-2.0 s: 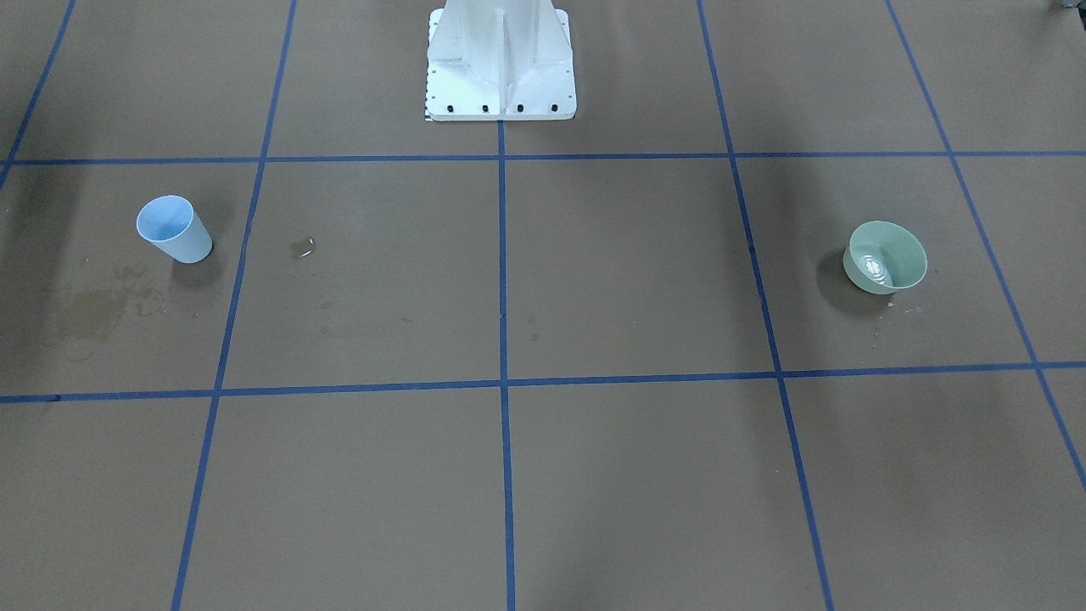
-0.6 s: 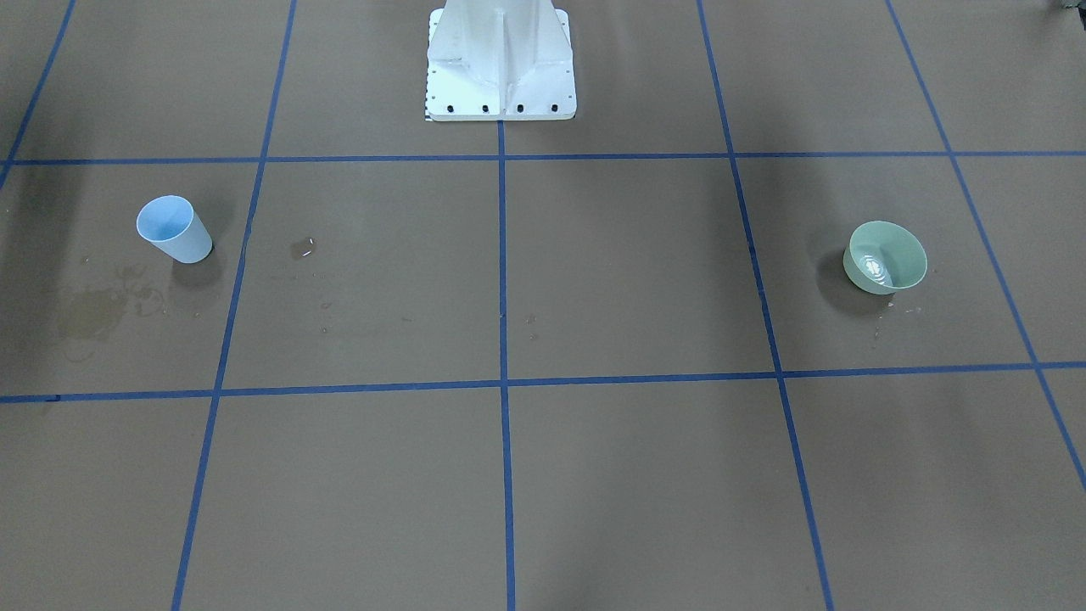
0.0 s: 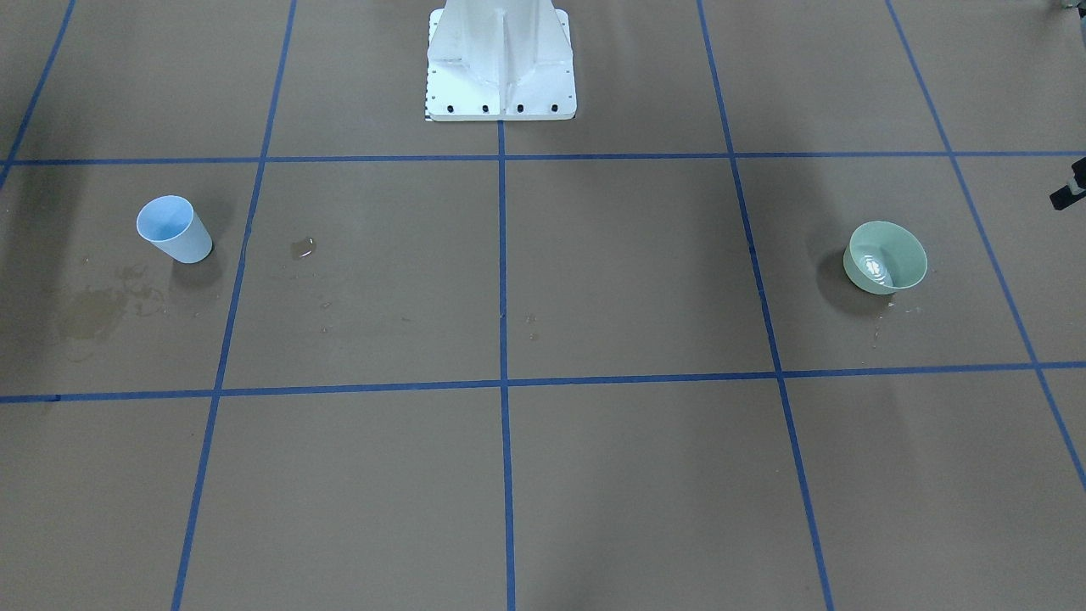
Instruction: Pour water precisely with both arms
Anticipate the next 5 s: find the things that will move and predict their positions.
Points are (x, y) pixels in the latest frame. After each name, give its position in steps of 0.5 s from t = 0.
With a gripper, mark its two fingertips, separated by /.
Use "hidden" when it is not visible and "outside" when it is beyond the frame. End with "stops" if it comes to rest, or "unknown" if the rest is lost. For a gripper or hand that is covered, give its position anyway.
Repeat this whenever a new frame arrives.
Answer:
pale green bowl: (884, 258) (884, 258) (884, 258) (882, 256) (871, 247) (859, 238) (767, 239) (626, 246) (531, 285) (508, 308) (506, 314)
robot's left gripper: outside/(1054, 204) (1023, 230)/(968, 225) (977, 255)/(927, 251) (944, 261)/(896, 255) (913, 259)/(889, 256) (886, 244)/(885, 244) (839, 238)/(838, 238) (666, 240)/(665, 240) (558, 277)/(557, 278) (540, 301)/(539, 302) (555, 303)/(527, 309)

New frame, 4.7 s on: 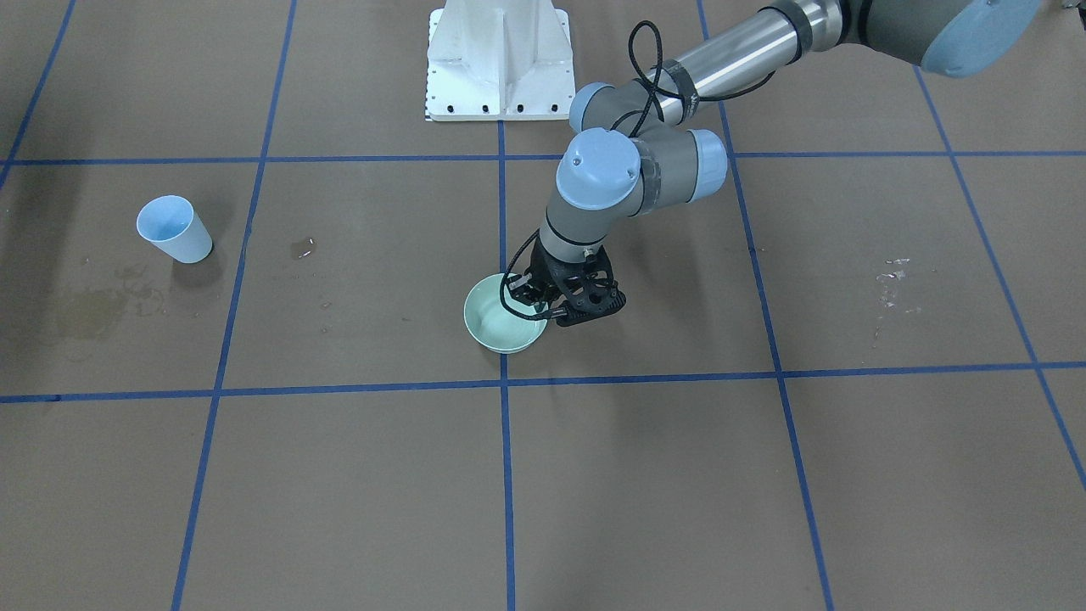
robot's left gripper: (540, 305)/(539, 305) (573, 295)/(529, 304) (655, 242)/(594, 253) (697, 226)/(639, 238) (714, 220)/(657, 233) (720, 223)/(663, 237) (730, 225)/(674, 240) stops
robot's right gripper: outside outside outside outside outside (70, 151)/(0, 140) (161, 162)/(96, 150) (204, 166)/(142, 155) (208, 185)/(148, 173) (215, 204)/(157, 192) (213, 210)/(154, 199)

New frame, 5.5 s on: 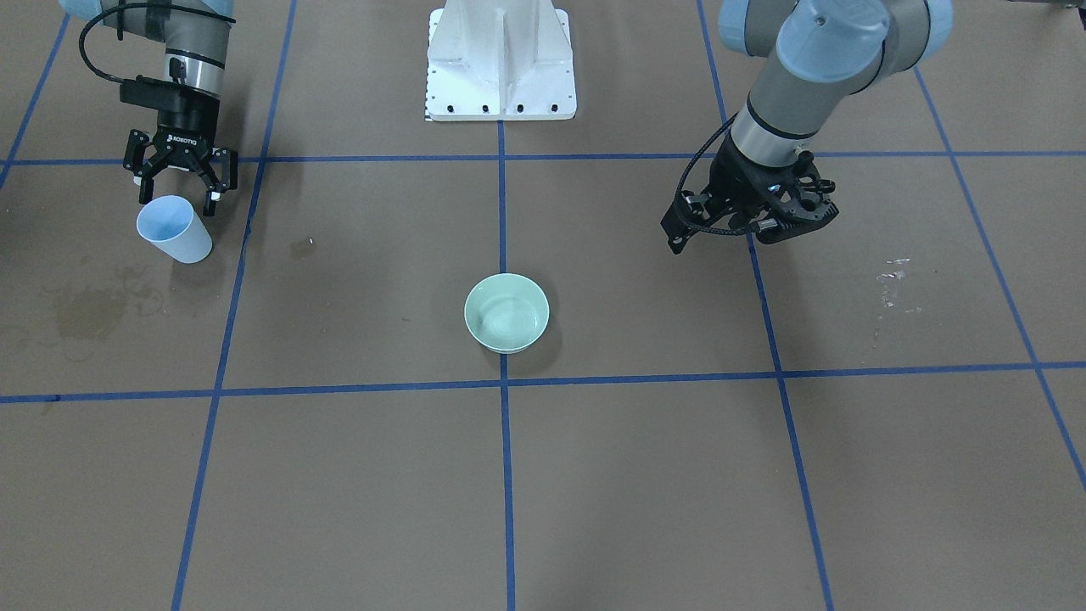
light blue cup: (175, 229) (173, 230) (171, 230) (170, 231) (167, 232) (164, 234) (169, 237) (178, 241) (167, 249) (150, 259) (173, 263)
robot's right gripper: (207, 218)/(148, 206) (203, 222)/(144, 210) (208, 232)/(150, 218) (203, 237)/(144, 223) (197, 241)/(138, 226) (195, 245)/(135, 229) (217, 258)/(158, 243) (211, 263)/(154, 248) (190, 274)/(144, 262) (175, 286)/(123, 278) (187, 284)/(127, 289)

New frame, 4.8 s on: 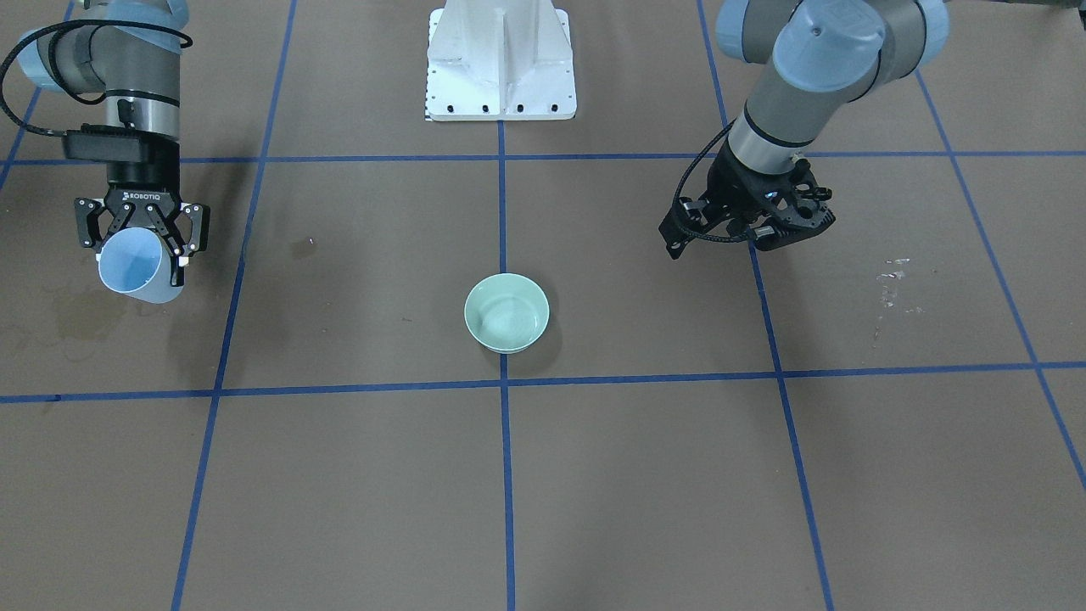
light blue cup: (139, 265) (228, 259) (317, 254) (391, 242) (433, 230) (440, 239) (454, 243) (468, 246) (480, 250) (483, 255) (485, 260)
robot's left gripper: (729, 236)/(674, 253) (733, 238)/(677, 252) (792, 253)/(731, 261) (863, 267)/(798, 271) (893, 279)/(827, 283) (896, 282)/(830, 286) (899, 282)/(833, 287) stops
robot's right gripper: (174, 289)/(117, 286) (237, 284)/(177, 296) (348, 287)/(293, 303) (430, 245)/(386, 269) (463, 231)/(424, 260) (461, 240)/(423, 267) (482, 245)/(446, 271) (488, 250)/(452, 276) (490, 238)/(454, 262) (504, 241)/(467, 264) (498, 245)/(459, 267)

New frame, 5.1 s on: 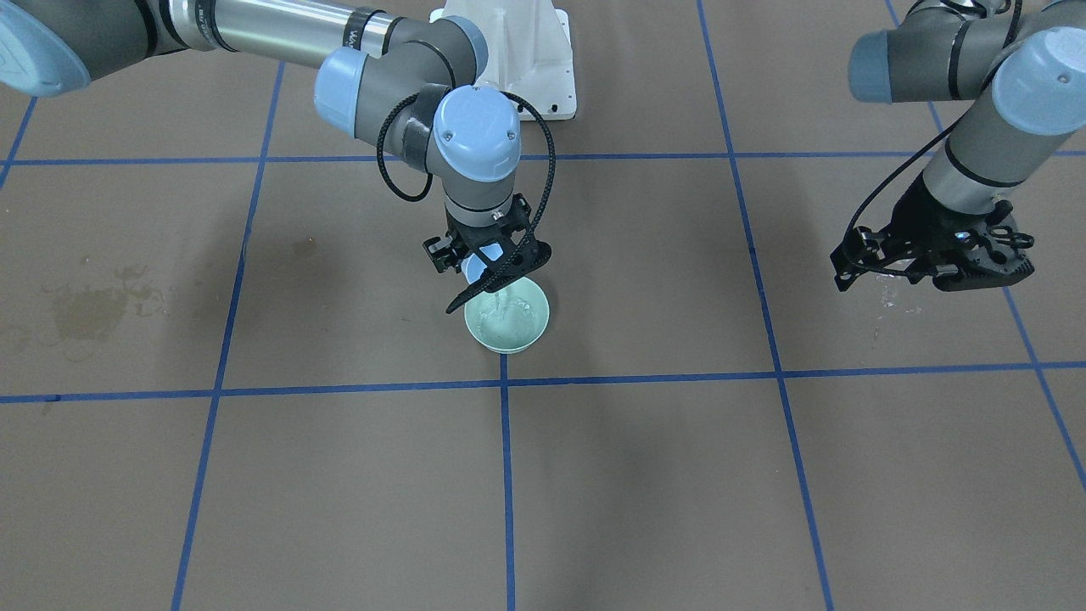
light blue cup: (485, 261) (491, 264) (497, 267) (474, 276) (444, 275) (348, 285) (247, 290) (155, 290) (142, 284) (172, 274) (182, 272)
robot's right gripper: (498, 245)/(459, 267) (509, 245)/(468, 265) (508, 248)/(468, 268) (492, 264)/(448, 284) (479, 274)/(426, 291) (416, 298)/(357, 307) (230, 323)/(171, 316) (150, 314)/(98, 305) (171, 306)/(122, 301) (199, 295)/(150, 292) (210, 290)/(157, 287)

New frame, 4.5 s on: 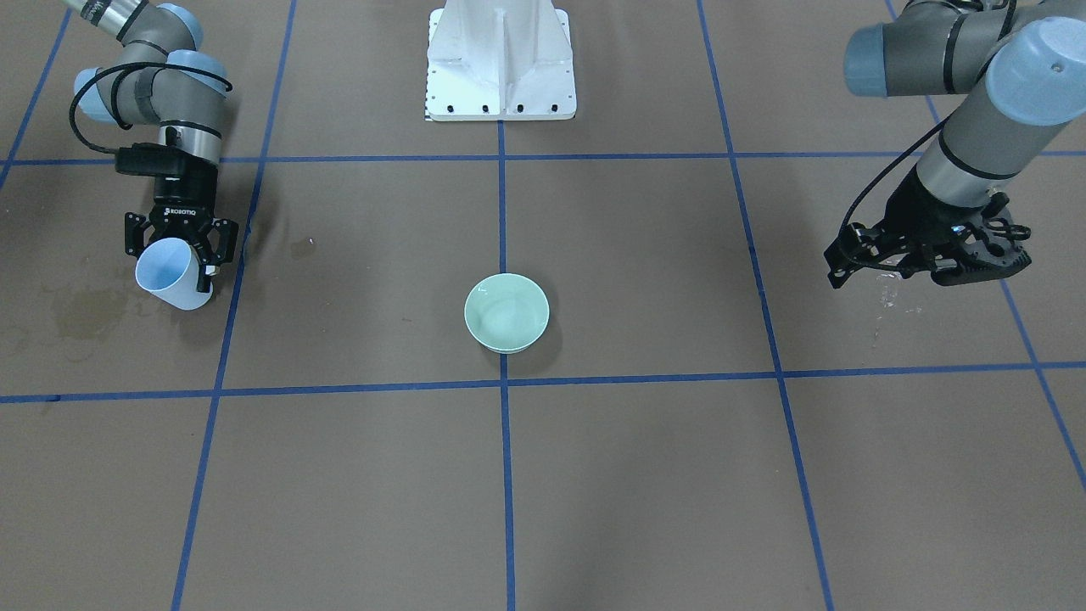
robot's left gripper: (898, 274)/(834, 282) (898, 273)/(834, 281) (898, 273)/(834, 281) (898, 273)/(834, 281) (898, 274)/(834, 282) (897, 274)/(834, 282) (886, 272)/(823, 280) (765, 267)/(709, 273) (635, 272)/(579, 282) (580, 288)/(523, 299) (572, 296)/(518, 306)
robot's right gripper: (200, 295)/(151, 291) (210, 289)/(156, 286) (216, 284)/(152, 281) (219, 278)/(155, 276) (217, 270)/(153, 269) (204, 251)/(138, 250) (195, 217)/(126, 220) (164, 216)/(87, 217) (63, 233)/outside outside outside

